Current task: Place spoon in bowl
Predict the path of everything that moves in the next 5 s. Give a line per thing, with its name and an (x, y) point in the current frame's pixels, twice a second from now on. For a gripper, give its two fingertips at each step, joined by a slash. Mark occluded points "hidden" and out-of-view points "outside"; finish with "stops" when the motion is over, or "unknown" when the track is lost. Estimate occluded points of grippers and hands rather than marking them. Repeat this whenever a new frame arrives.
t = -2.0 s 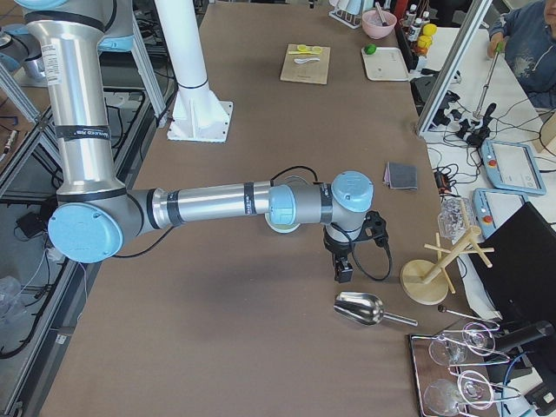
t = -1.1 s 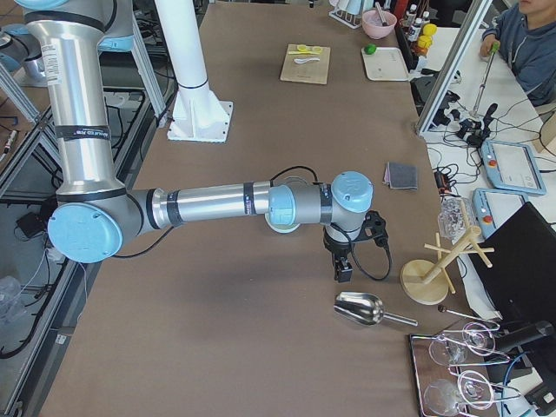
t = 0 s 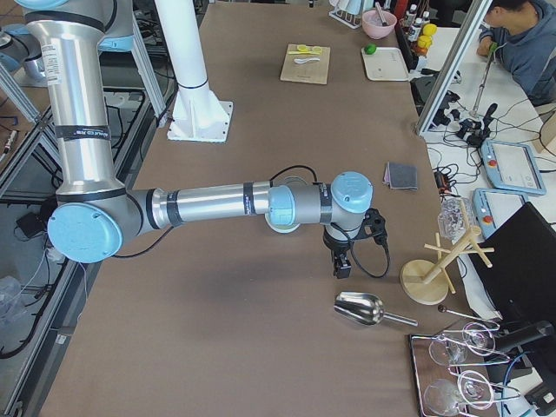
pale green bowl: (284, 215) (284, 215) (284, 215) (284, 215) (284, 215) (284, 215) (284, 215) (284, 214) (286, 208) (293, 178) (300, 148)
left gripper: (342, 278)/(340, 274) (330, 259)/(328, 254) (318, 239)/(317, 235) (308, 226)/(307, 221) (301, 228)/(300, 220) (297, 229)/(296, 221) (296, 232)/(294, 224) (295, 232)/(294, 226) (296, 226)/(294, 222) (301, 193)/(300, 190) (306, 161)/(305, 158)
right gripper: (311, 8)/(311, 5) (313, 15)/(313, 12) (316, 23)/(316, 19) (317, 29)/(317, 26) (318, 35)/(318, 31) (318, 38)/(318, 34) (319, 38)/(319, 34) (319, 38)/(319, 34) (319, 40)/(319, 35) (317, 48)/(317, 44) (315, 56)/(315, 53)

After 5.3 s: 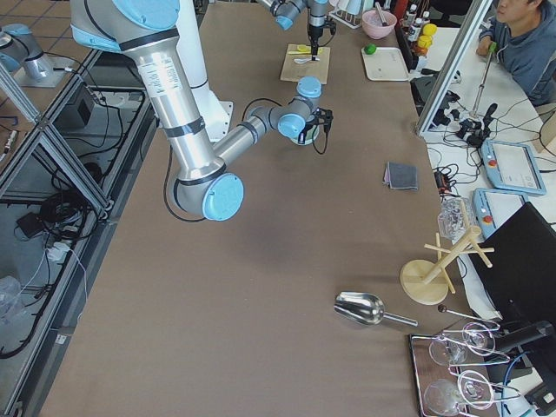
pale green bowl: (303, 131) (300, 127) (297, 122) stops
white spoon: (306, 60) (306, 59) (306, 59) (310, 69) (312, 80) (311, 96) (309, 108) (307, 113) (305, 118) stops
left gripper: (308, 143)/(308, 141) (304, 138)/(303, 136) (300, 134)/(300, 131) (299, 133)/(298, 129) (297, 136)/(297, 131) (295, 150)/(294, 144) (299, 170)/(298, 165) (314, 205)/(312, 200) (329, 240)/(327, 235) (339, 267)/(337, 261) (338, 276)/(337, 271)
right gripper: (314, 61)/(314, 57) (312, 60)/(312, 57) (311, 61)/(311, 58) (314, 71)/(314, 68) (316, 82)/(316, 79) (314, 97)/(314, 95) (314, 97)/(314, 94) (319, 64)/(319, 61) (324, 30)/(324, 27) (327, 9)/(327, 5) outside

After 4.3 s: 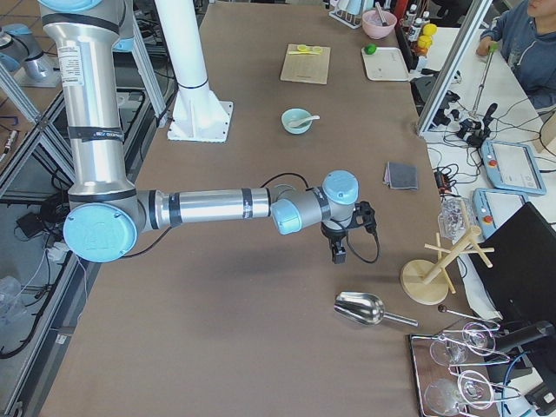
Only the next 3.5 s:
left gripper: (339, 263)/(337, 258) (338, 273)/(337, 268) (338, 283)/(336, 277) stops

